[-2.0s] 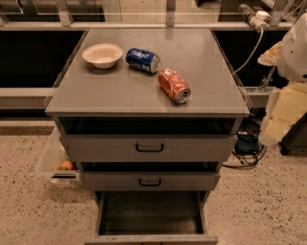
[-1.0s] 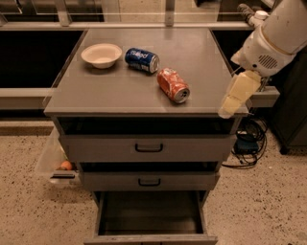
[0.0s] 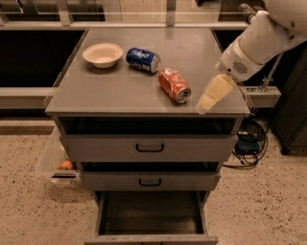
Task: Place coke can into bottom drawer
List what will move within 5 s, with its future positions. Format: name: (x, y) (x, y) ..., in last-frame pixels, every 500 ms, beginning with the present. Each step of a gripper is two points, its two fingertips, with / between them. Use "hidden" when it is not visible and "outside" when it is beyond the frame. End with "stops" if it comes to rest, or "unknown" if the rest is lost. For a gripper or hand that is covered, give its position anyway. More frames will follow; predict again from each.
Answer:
robot gripper: (201, 111)/(209, 69) (190, 107)/(199, 68) (180, 103)/(190, 68) (171, 99)/(182, 67) (165, 96)/(177, 67) (162, 98)/(174, 71) (162, 99)/(174, 73) (162, 96)/(172, 77) (164, 96)/(172, 79) (164, 96)/(172, 80) (167, 94)/(174, 78)

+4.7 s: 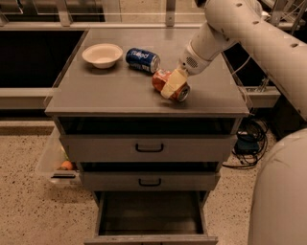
red coke can: (171, 85) (174, 83) (190, 76) (211, 70) (218, 72) (214, 96) (213, 126) (214, 150) (217, 165) (218, 195) (210, 223)
robot gripper: (164, 96)/(172, 80) (168, 93)/(175, 77) (185, 86)/(191, 71) (207, 81)/(211, 66) (213, 83)/(217, 67) (209, 106)/(213, 90) (209, 136)/(213, 121) (211, 159)/(213, 144) (212, 173)/(216, 160) (213, 201)/(217, 190) (205, 229)/(208, 219)

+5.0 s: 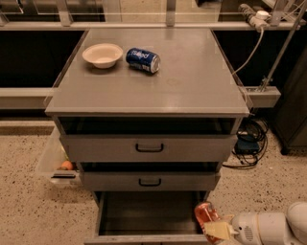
red coke can: (210, 223) (210, 224) (203, 224) (192, 223) (182, 222) (179, 220) (171, 215) (166, 212) stops
robot gripper: (205, 229)/(208, 219) (205, 230)/(208, 220) (198, 228)/(201, 220) (188, 226)/(191, 219) (178, 223)/(180, 218) (175, 222)/(177, 217) (168, 216)/(170, 212) (162, 213)/(165, 209) (161, 214)/(164, 210) stops

